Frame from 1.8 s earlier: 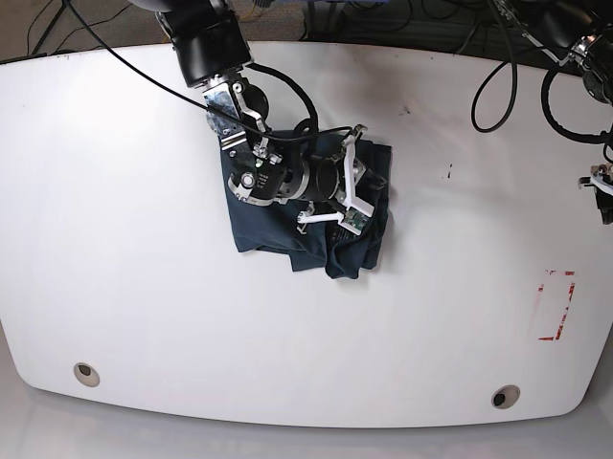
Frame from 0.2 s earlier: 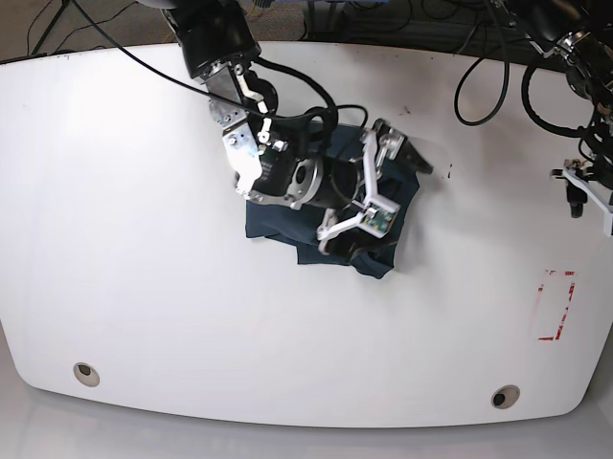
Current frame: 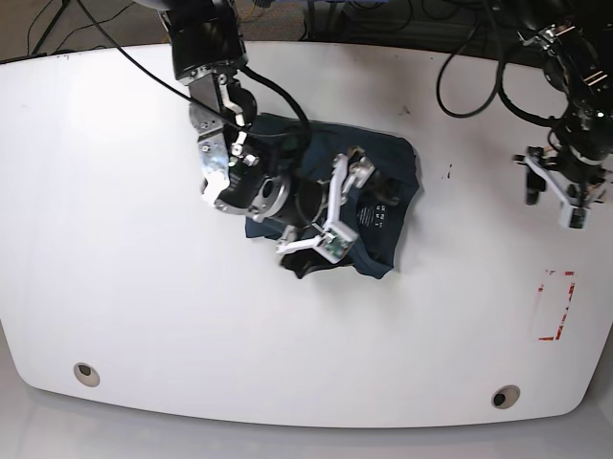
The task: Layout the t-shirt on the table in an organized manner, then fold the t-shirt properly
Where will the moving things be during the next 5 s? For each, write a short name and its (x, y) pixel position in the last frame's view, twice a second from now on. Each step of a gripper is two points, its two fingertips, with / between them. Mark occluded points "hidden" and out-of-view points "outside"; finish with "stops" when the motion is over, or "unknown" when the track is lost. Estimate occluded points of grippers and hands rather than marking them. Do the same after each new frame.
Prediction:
dark blue t-shirt: (330, 193) (330, 193) (329, 194) (329, 195) (333, 191) (335, 186) (335, 186) (337, 185) (352, 184) (369, 184) (369, 184)
robot's left gripper: (555, 215)/(525, 209) (428, 212)/(416, 205) (388, 190)/(379, 182) (399, 185)/(391, 179) (405, 230)/(397, 225) (420, 291)/(411, 284) (406, 251)/(396, 244) (384, 200)/(375, 194) (400, 212)/(392, 207) (423, 223)/(415, 216) (416, 261)/(406, 254)
robot's right gripper: (386, 211)/(346, 261) (294, 249)/(291, 252) (291, 235)/(288, 237) (280, 229)/(278, 230) (286, 196)/(283, 197) (296, 188)/(293, 190) (303, 221)/(300, 224) (298, 203)/(296, 204) (312, 177)/(310, 179) (322, 188)/(320, 189) (284, 220)/(281, 222)

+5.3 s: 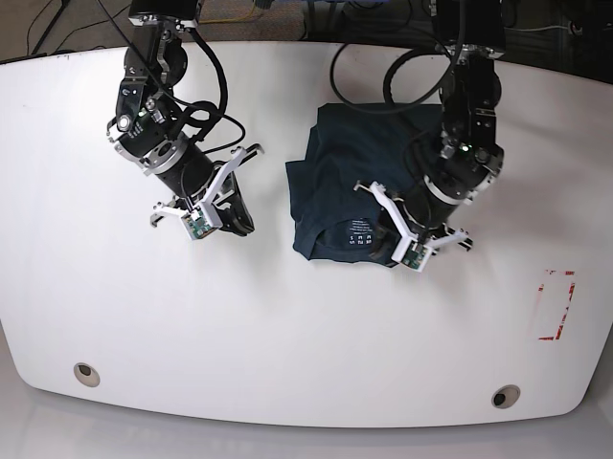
dark blue t-shirt: (369, 184) (370, 183) (391, 181) (471, 179) (540, 172) (565, 167) (589, 163) (594, 162) stops
robot's left gripper: (381, 264)/(370, 258) (318, 216)/(308, 210) (362, 196)/(353, 191) (447, 189)/(438, 185) (528, 181)/(520, 177) (557, 174)/(549, 170) (579, 170)/(571, 165) (592, 180)/(584, 176) (580, 237)/(571, 233) (539, 226)/(528, 221) (506, 151)/(496, 146)
robot's right gripper: (249, 231)/(246, 233) (233, 232)/(230, 234) (228, 232)/(225, 234) (229, 231)/(226, 232) (230, 227)/(227, 229) (231, 215)/(228, 217) (232, 206)/(228, 208) (237, 209)/(234, 211) (224, 224)/(221, 226) (222, 204)/(219, 205) (217, 125)/(214, 127)

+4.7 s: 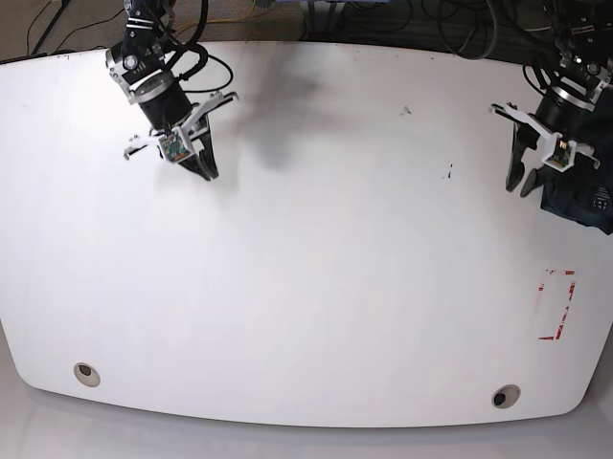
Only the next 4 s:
robot's left gripper: (524, 198)/(513, 193) (492, 107)/(482, 103) (479, 49)/(469, 45) outside outside outside (436, 9)/(428, 8) (431, 14)/(424, 14) (430, 17)/(422, 16)
robot's right gripper: (214, 179)/(211, 181) (219, 92)/(216, 94) (218, 33)/(215, 34) outside outside outside outside (226, 6)/(224, 6) (229, 7)/(226, 8)

